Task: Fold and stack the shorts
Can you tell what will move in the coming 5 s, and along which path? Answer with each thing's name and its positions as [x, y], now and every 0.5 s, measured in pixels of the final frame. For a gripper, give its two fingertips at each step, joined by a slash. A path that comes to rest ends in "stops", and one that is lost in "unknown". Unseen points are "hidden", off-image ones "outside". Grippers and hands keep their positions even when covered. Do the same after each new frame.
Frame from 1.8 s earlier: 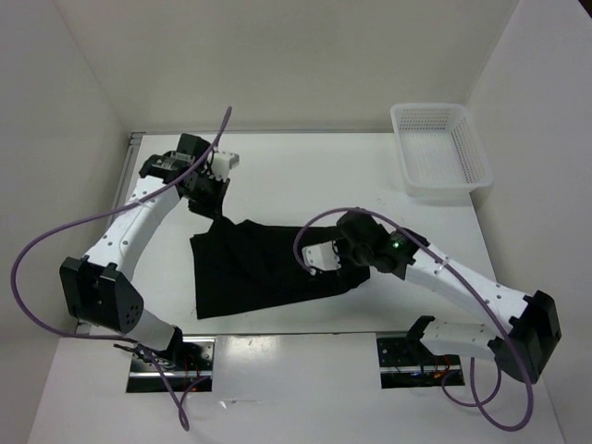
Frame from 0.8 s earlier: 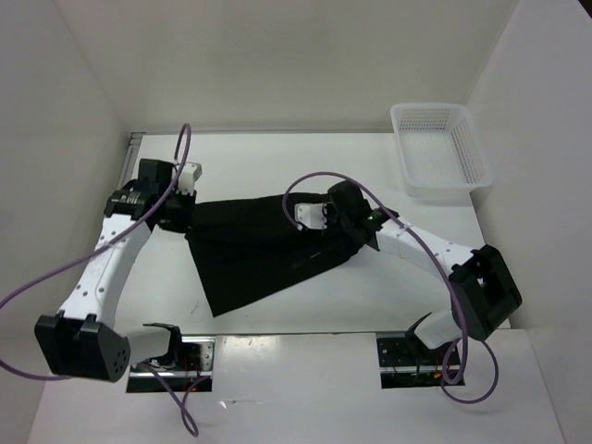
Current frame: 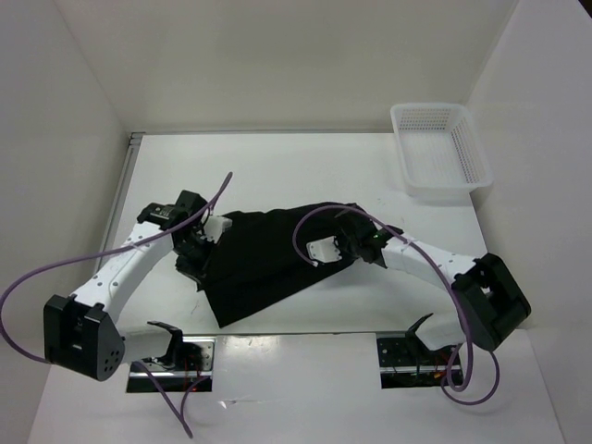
black shorts: [273, 258] [274, 258] [268, 261] [271, 244] [285, 217] [285, 215] [285, 215] [285, 215] [285, 215] [290, 215] [296, 212]
robot's left gripper: [206, 284]/[206, 284] [206, 295]/[214, 299] [217, 259]/[224, 261] [216, 244]/[223, 246] [232, 206]/[243, 209] [224, 220]/[238, 224] [221, 222]/[235, 226] [220, 222]/[234, 226] [218, 223]/[233, 227] [205, 224]/[221, 227] [223, 215]/[238, 218]
robot's right gripper: [353, 240]/[353, 240] [358, 244]/[356, 226] [323, 237]/[325, 225] [322, 217]/[330, 208] [338, 185]/[363, 183] [346, 232]/[371, 234] [351, 229]/[370, 231] [345, 227]/[368, 234] [358, 231]/[360, 232] [367, 223]/[368, 223] [377, 192]/[379, 191]

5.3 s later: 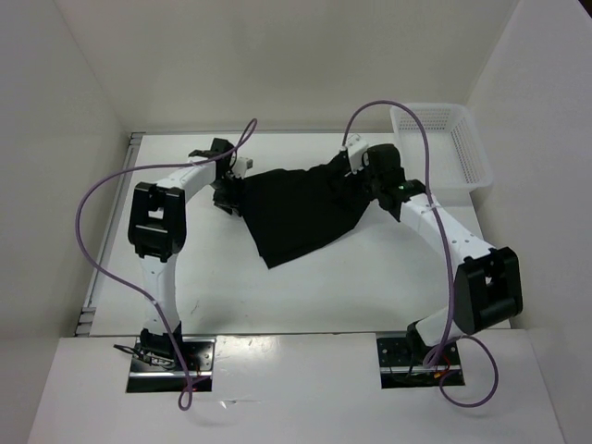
black shorts: [299, 210] [291, 215] [286, 217] [286, 216] [285, 218] [284, 220] [280, 215] [281, 210] stops
robot's left gripper: [234, 214]/[242, 215] [246, 211]/[246, 211] [250, 212]/[250, 212] [246, 209]/[254, 210] [226, 191]/[242, 195] [250, 204]/[264, 208] [245, 210]/[256, 213] [242, 192]/[259, 198] [240, 189]/[257, 194] [241, 226]/[258, 231] [236, 223]/[255, 229]
robot's right gripper: [361, 185]/[362, 184] [312, 197]/[313, 195] [282, 225]/[282, 224] [257, 257]/[260, 238] [266, 235]/[270, 220] [313, 233]/[316, 225] [312, 254]/[314, 247] [275, 235]/[279, 226] [299, 184]/[309, 178] [303, 182]/[316, 179] [305, 179]/[326, 177]

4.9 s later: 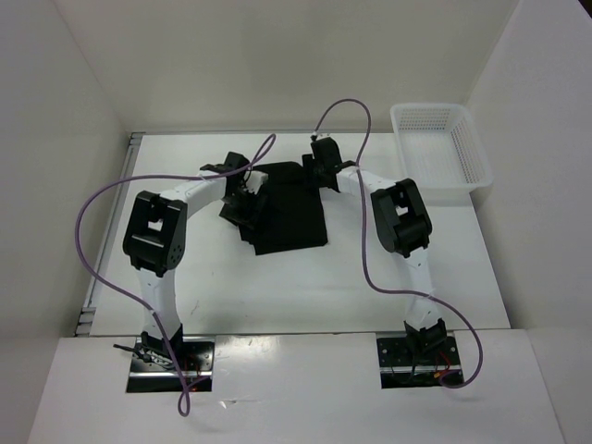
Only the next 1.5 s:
robot's left gripper: [238, 224]/[256, 231] [229, 186]/[253, 195] [128, 196]/[159, 192] [138, 209]/[168, 206]
robot's right gripper: [306, 182]/[321, 180] [316, 142]/[345, 133] [402, 195]/[433, 182] [406, 209]/[438, 200]

